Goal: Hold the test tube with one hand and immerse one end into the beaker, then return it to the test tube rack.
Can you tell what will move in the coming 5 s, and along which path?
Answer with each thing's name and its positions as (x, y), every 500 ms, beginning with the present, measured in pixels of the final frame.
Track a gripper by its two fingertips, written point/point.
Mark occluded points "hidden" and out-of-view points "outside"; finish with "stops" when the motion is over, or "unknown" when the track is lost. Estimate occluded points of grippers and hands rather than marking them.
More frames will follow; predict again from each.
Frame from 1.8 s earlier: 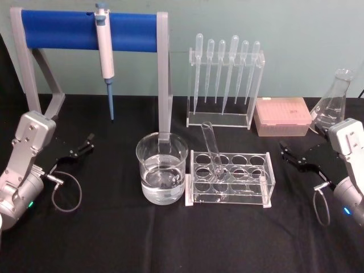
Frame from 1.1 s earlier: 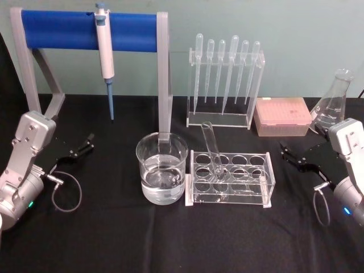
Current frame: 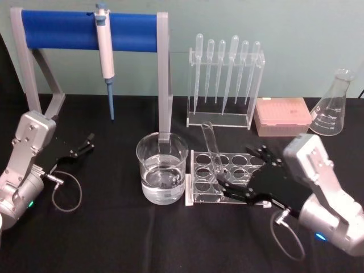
glass test tube: (215, 159) (215, 159) (215, 159) (217, 157) (228, 136) (232, 127) stops
robot's right gripper: (220, 181)/(247, 151) (194, 160)/(220, 133) (197, 152)/(216, 133) (204, 146)/(211, 139) (217, 120)/(225, 115) (222, 109)/(230, 104) stops

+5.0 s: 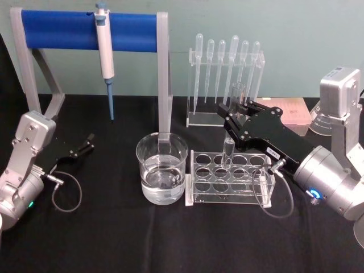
glass test tube: (232, 126) (232, 126) (232, 126) (232, 126) (232, 126) (209, 129) (186, 133) (167, 139) (163, 155) stops
robot's right gripper: (221, 111)/(229, 106) (221, 111)/(229, 106) (221, 111)/(229, 106) (221, 111)/(229, 106) (221, 111)/(229, 106) (217, 107)/(225, 101) (162, 88)/(170, 82) (156, 131)/(163, 125) (150, 145)/(157, 139) stops

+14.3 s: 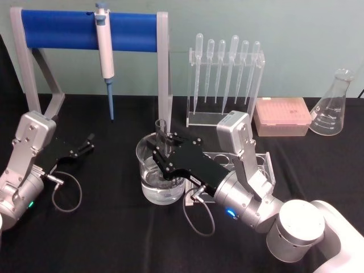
glass test tube: (163, 155) (163, 148) (163, 141) (179, 130) (218, 112) (228, 130) (224, 148) (220, 156) (216, 162) stops
robot's right gripper: (150, 144)/(157, 138) (150, 144)/(157, 138) (150, 142)/(157, 136) (154, 96)/(162, 89) (208, 84)/(217, 78) (219, 119)/(227, 114) (212, 135)/(220, 129) (210, 149)/(217, 143) (208, 159)/(226, 144) (256, 162)/(293, 142) (290, 165)/(328, 155)

